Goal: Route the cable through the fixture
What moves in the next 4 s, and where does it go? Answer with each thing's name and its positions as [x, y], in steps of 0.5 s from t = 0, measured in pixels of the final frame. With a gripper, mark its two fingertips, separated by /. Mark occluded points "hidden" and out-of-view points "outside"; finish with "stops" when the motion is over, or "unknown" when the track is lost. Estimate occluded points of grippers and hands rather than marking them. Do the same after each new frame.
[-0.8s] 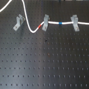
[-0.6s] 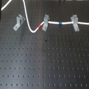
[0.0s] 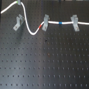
robot gripper: [19, 5]/[20, 3] [18, 5]/[19, 4] [17, 9]/[18, 8] [16, 12]/[17, 10] [15, 13]/[17, 12] [16, 14]/[18, 13] [16, 14]/[18, 13] [15, 14]/[17, 13] [14, 14]/[16, 13]

